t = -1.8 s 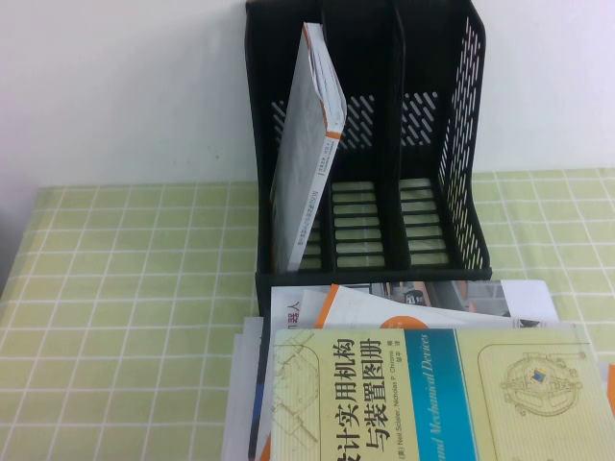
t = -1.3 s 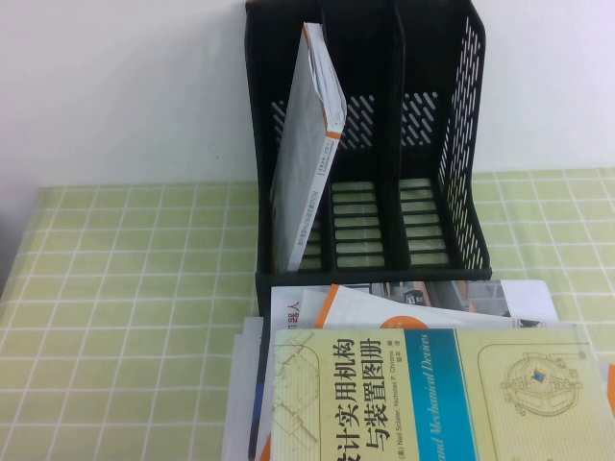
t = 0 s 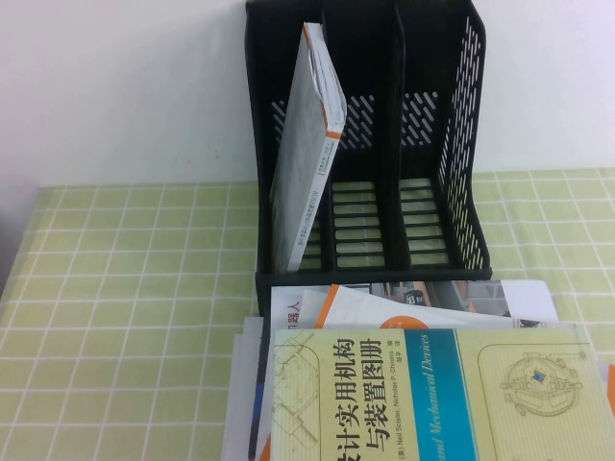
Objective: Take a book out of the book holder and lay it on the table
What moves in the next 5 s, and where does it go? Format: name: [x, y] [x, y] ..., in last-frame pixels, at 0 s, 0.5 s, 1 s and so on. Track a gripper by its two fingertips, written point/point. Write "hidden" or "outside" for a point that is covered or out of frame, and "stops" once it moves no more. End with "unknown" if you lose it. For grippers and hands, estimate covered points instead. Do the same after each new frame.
white book with orange trim: [305, 149] [305, 149] [305, 149] [305, 149] [305, 149] [305, 149] [305, 149] [305, 149] [305, 149] [299, 144] [304, 95]
robot's left gripper: outside outside outside outside [24, 210]/[24, 210] [167, 204]/[167, 204] [246, 168]/[246, 168] [275, 181]/[275, 181] [264, 170]/[264, 170] [280, 186]/[280, 186] [267, 167]/[267, 167]
robot's right gripper: outside outside outside outside outside outside [440, 179]/[457, 172] [310, 173]/[343, 164] [286, 156]/[322, 151] [291, 157]/[303, 155] [289, 70]/[300, 67]

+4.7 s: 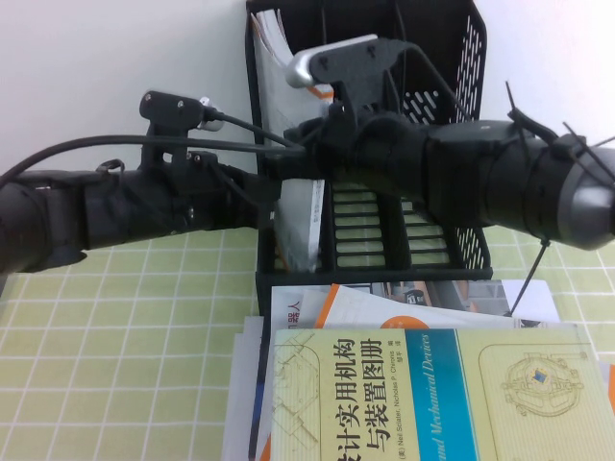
white book with orange trim: [294, 140] [311, 65] [310, 123] [481, 136] [470, 241] [448, 358] [444, 393] stops
robot's left gripper: [280, 187]/[280, 187] [218, 123]/[218, 123] [171, 134]/[171, 134] [76, 230]/[76, 230] [84, 278]/[84, 278] [95, 282]/[95, 282] [96, 283]/[96, 283] [96, 286]/[96, 286] [53, 307]/[53, 307] outside outside
robot's right gripper: [286, 141]/[296, 139] outside outside [570, 127]/[574, 106] [516, 197]/[522, 177] [381, 444]/[383, 427] outside/[383, 441] outside outside outside outside

